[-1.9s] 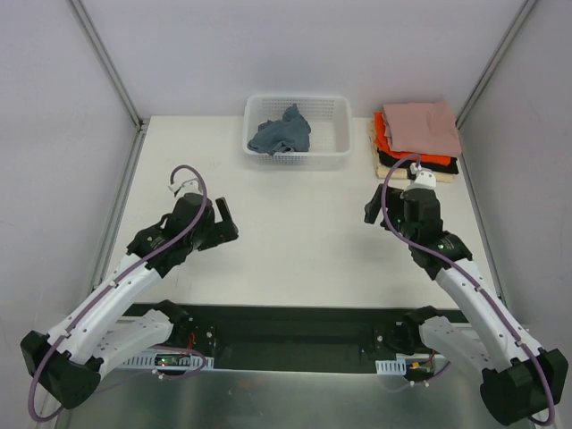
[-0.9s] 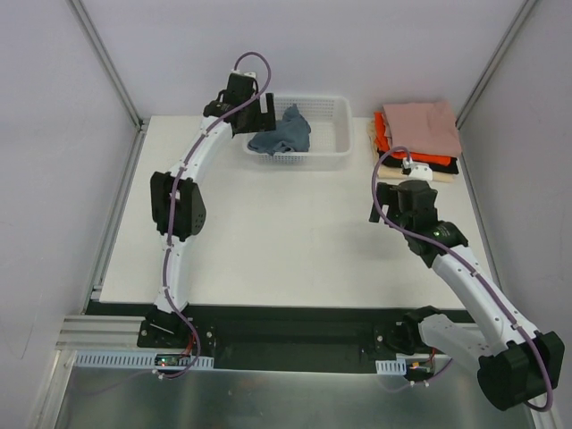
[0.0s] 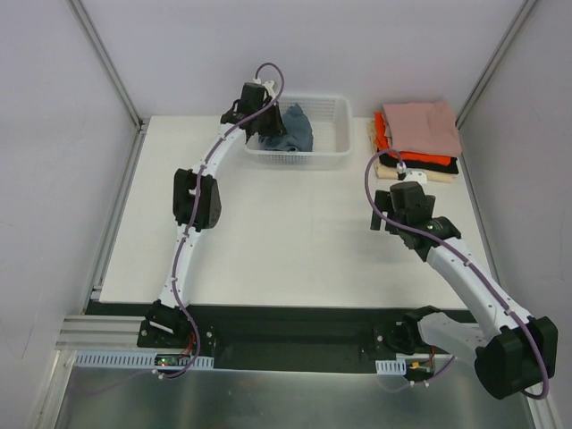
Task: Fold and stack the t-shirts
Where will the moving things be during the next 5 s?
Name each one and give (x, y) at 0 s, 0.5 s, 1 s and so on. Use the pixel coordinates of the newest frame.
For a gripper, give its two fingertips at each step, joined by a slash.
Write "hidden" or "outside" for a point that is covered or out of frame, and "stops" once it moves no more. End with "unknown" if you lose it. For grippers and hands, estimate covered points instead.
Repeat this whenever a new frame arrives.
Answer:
blue-grey t-shirt: (288, 132) (316, 103) (320, 165) (314, 222) (299, 229) (293, 232) stops
robot's left gripper: (286, 130)/(287, 130) (315, 68)/(317, 69) (334, 86)/(337, 88) (231, 207)/(252, 204) (208, 239)/(238, 227) (269, 254)/(288, 254) (272, 262)/(283, 262) (277, 261)/(282, 261) (276, 259)/(277, 259) (241, 237)/(242, 237) (220, 241)/(221, 241)
robot's right gripper: (379, 219)/(411, 222) (385, 218)/(418, 222) (395, 219)/(429, 227) (388, 226)/(421, 232) (381, 238)/(413, 248) (386, 241)/(416, 253) (390, 246)/(420, 258) (391, 246)/(422, 259) (391, 246)/(421, 259) (370, 268)/(396, 280) (367, 273)/(381, 281)

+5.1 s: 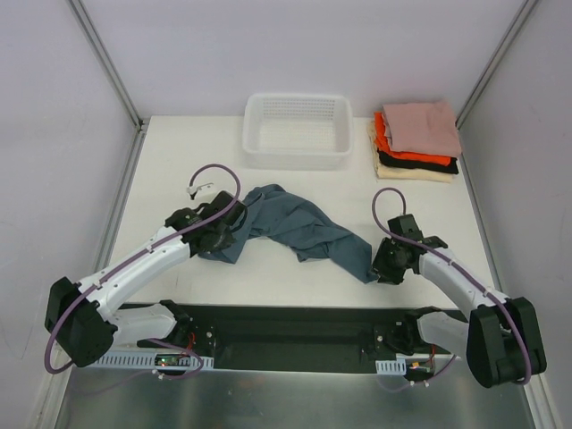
blue-grey t-shirt: (292, 229) (287, 225) (286, 217) (290, 236) (299, 269) (300, 272) (302, 271) (301, 266) (288, 240) (314, 188) (312, 240)
robot's left gripper: (220, 241)/(221, 241) (208, 225)/(208, 225) (138, 166)/(139, 165) (79, 173)/(80, 172) (176, 209)/(177, 209) (181, 231)/(181, 231) (181, 228)/(181, 227) (181, 228)/(182, 228) (177, 184)/(178, 184) (170, 184)/(171, 183) (182, 239)/(183, 239)
robot's right gripper: (368, 275)/(378, 280) (382, 249)/(382, 249) (443, 173)/(443, 173) (493, 176)/(494, 177) (417, 256)/(419, 256) (384, 239)/(409, 242) (332, 255)/(352, 250) (335, 252)/(349, 250) (351, 198)/(352, 198) (373, 204)/(375, 204) (332, 254)/(362, 245)

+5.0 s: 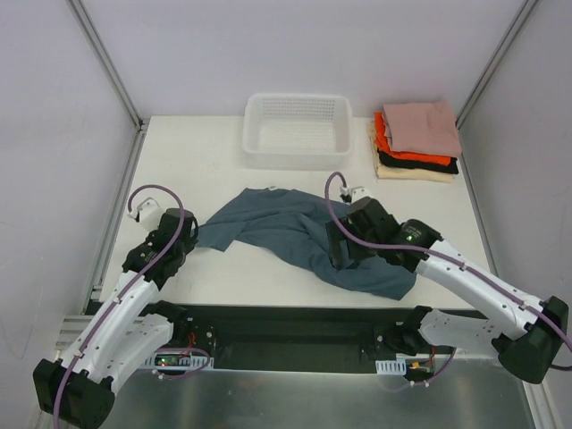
blue-grey t-shirt: (312, 240) (312, 240) (310, 243) (307, 252) (307, 252) (302, 218) (295, 199) (302, 211) (309, 222) stops
robot's left gripper: (182, 239)/(183, 239) (181, 236)/(182, 236) (180, 234)/(180, 234) (180, 234)/(181, 234) (179, 233)/(180, 233) (169, 190)/(170, 189) (135, 91)/(136, 91) (179, 229)/(179, 228) (183, 233)/(184, 233) stops
robot's right gripper: (332, 253)/(362, 245) (323, 242)/(352, 237) (302, 306)/(324, 293) (308, 310)/(326, 292) (314, 303)/(315, 302) (356, 211)/(356, 211) (429, 113)/(429, 113) (335, 281)/(360, 261) (354, 236)/(386, 236) (332, 214)/(357, 219) (343, 217)/(360, 221)

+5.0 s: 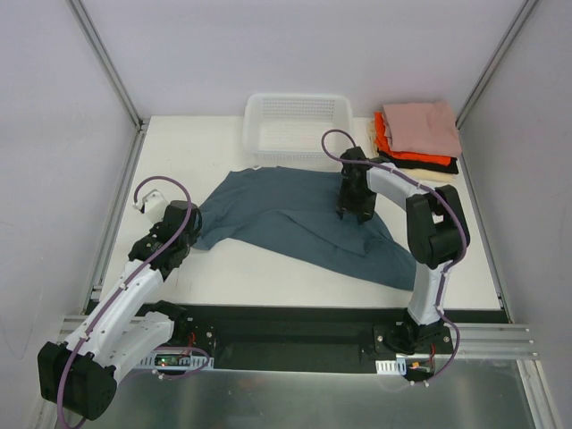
blue-grey t-shirt: (309, 222) (309, 222) (309, 222) (309, 221) (311, 221) (317, 220) (274, 190) (253, 237) (281, 245) (299, 257) (298, 258)
robot's left gripper: (184, 232)/(185, 232) (184, 231)/(184, 231) (183, 231)/(184, 230) (183, 231)/(183, 231) (179, 223)/(179, 222) (159, 193)/(159, 193) (53, 129)/(54, 129) outside (202, 67)/(203, 67) (236, 141)/(236, 141) (229, 155)/(229, 155)
robot's right gripper: (343, 218)/(360, 222) (349, 221)/(356, 223) (349, 222)/(357, 224) (352, 225)/(353, 225) (363, 207)/(363, 207) (385, 193)/(385, 193) (480, 128)/(480, 128) (565, 142)/(565, 142) (420, 135)/(420, 135) (391, 182)/(391, 182) (394, 176)/(394, 176)

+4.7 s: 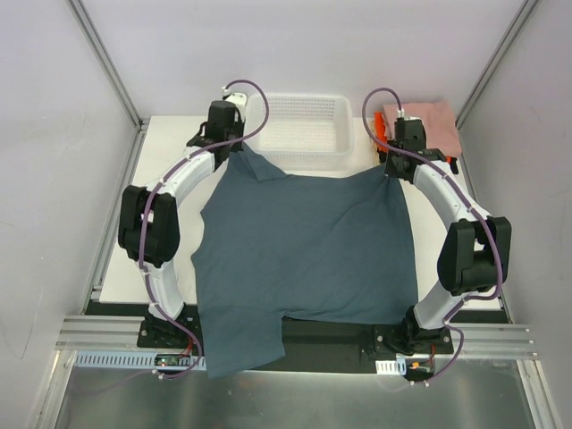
blue-grey t-shirt: (299, 255) (298, 261) (298, 268) (298, 272) stops
robot's left gripper: (236, 138)/(236, 138) (225, 168)/(225, 168) (205, 203)/(205, 203) (206, 230)/(206, 230) (207, 268)/(216, 262) (200, 258)/(228, 242) (213, 231)/(241, 217) (209, 231)/(236, 217) stops
robot's right gripper: (393, 172)/(393, 172) (396, 187)/(396, 187) (403, 197)/(403, 197) (406, 206)/(406, 207) (400, 225)/(418, 230) (391, 216)/(420, 229) (389, 219)/(414, 236) (389, 235)/(399, 246) (397, 233)/(397, 233) (397, 217)/(397, 217) (401, 238)/(425, 250)

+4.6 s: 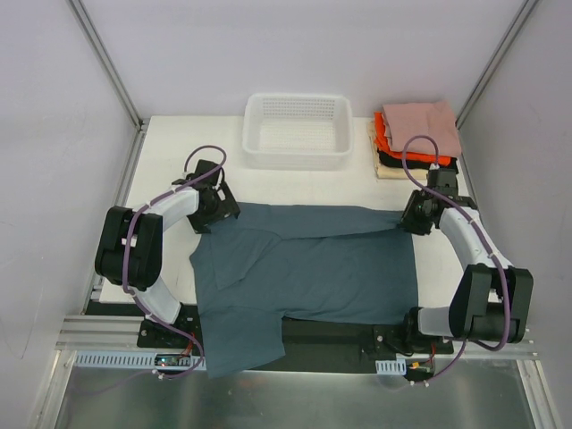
robot's left gripper: (209, 230)/(235, 216) (206, 226)/(233, 212) (211, 227)/(237, 214) (210, 221)/(236, 209) (217, 224)/(246, 213) (235, 273)/(261, 272) (236, 266)/(246, 266) (229, 254)/(230, 254) (225, 237)/(227, 237) (196, 236)/(224, 222) (189, 249)/(213, 229)
robot's right gripper: (398, 226)/(405, 229) (395, 227)/(420, 240) (374, 216)/(397, 228) (379, 206)/(402, 217) (377, 198)/(403, 206) (360, 223)/(386, 229) (360, 222)/(387, 228) (359, 225)/(386, 230) (301, 243)/(325, 234) (254, 251)/(273, 238) (251, 252)/(259, 246)

